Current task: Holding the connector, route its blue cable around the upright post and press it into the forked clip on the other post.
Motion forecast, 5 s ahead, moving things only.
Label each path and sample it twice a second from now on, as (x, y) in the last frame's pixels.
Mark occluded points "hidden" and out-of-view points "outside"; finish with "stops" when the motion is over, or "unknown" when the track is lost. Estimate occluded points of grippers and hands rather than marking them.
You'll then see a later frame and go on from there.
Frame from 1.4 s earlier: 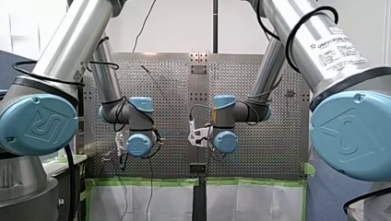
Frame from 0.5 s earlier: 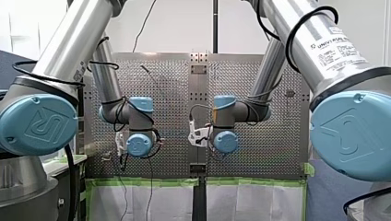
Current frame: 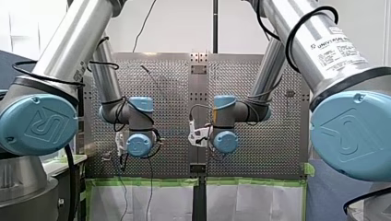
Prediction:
thin blue cable with connector: (151, 178) (151, 178) (151, 178) (151, 178) (151, 178) (151, 178) (151, 178) (150, 179) (147, 179) (143, 179) (145, 177)
robot's right gripper: (210, 130) (210, 130) (210, 130) (210, 130) (210, 130) (210, 130) (210, 130) (210, 137) stops

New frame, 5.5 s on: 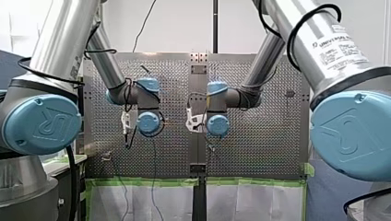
thin blue cable with connector: (154, 167) (153, 154) (143, 143) (138, 132) (131, 125) (127, 125) (128, 126) (132, 128) (135, 130) (136, 130) (138, 131)
robot's left gripper: (155, 116) (152, 97) (142, 81) (136, 59) (129, 45) (126, 49) (125, 60) (126, 65) (131, 71) (132, 78) (133, 80)
robot's right gripper: (208, 120) (205, 93) (201, 67) (195, 66) (191, 62) (191, 56) (191, 58) (193, 63) (196, 63) (198, 68) (198, 72)

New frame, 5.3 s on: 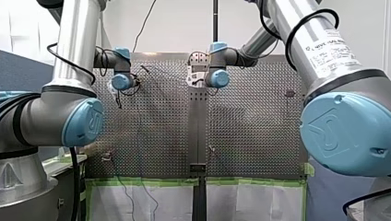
thin blue cable with connector: (141, 132) (144, 135) (148, 135) (151, 133) (153, 131) (156, 129) (159, 128) (161, 128) (164, 130) (166, 133) (166, 134)
robot's right gripper: (199, 80) (208, 92) (218, 105) (224, 122) (232, 135) (239, 147) (243, 166) (249, 176) (251, 189) (251, 198) (251, 191)

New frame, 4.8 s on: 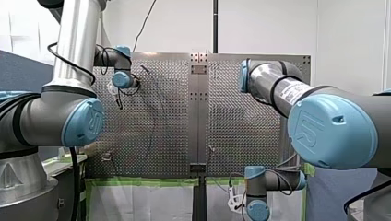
thin blue cable with connector: (167, 134) (164, 133) (162, 131) stops
robot's left gripper: (135, 82) (135, 83) (134, 83) (131, 87) (122, 88) (120, 75) (122, 51) (130, 37) (138, 52) (137, 54) (132, 56)
robot's right gripper: (252, 197) (248, 184) (248, 171) (248, 157) (253, 154) stops

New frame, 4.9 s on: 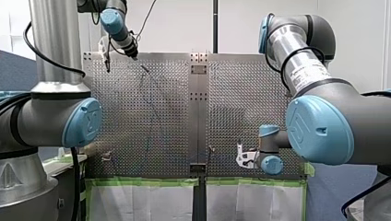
robot's left gripper: (133, 55) (129, 56) (131, 54) (141, 56) (146, 60) (149, 70) (153, 69) (161, 77) (154, 74) (149, 74) (149, 82)

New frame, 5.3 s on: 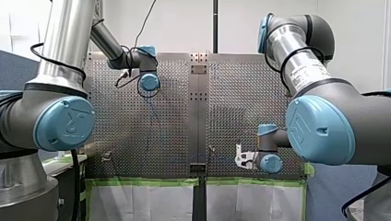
robot's left gripper: (148, 80) (144, 78) (144, 79) (144, 80) (149, 77) (148, 75) (149, 76) (150, 86) (149, 96) (153, 109) (154, 119)

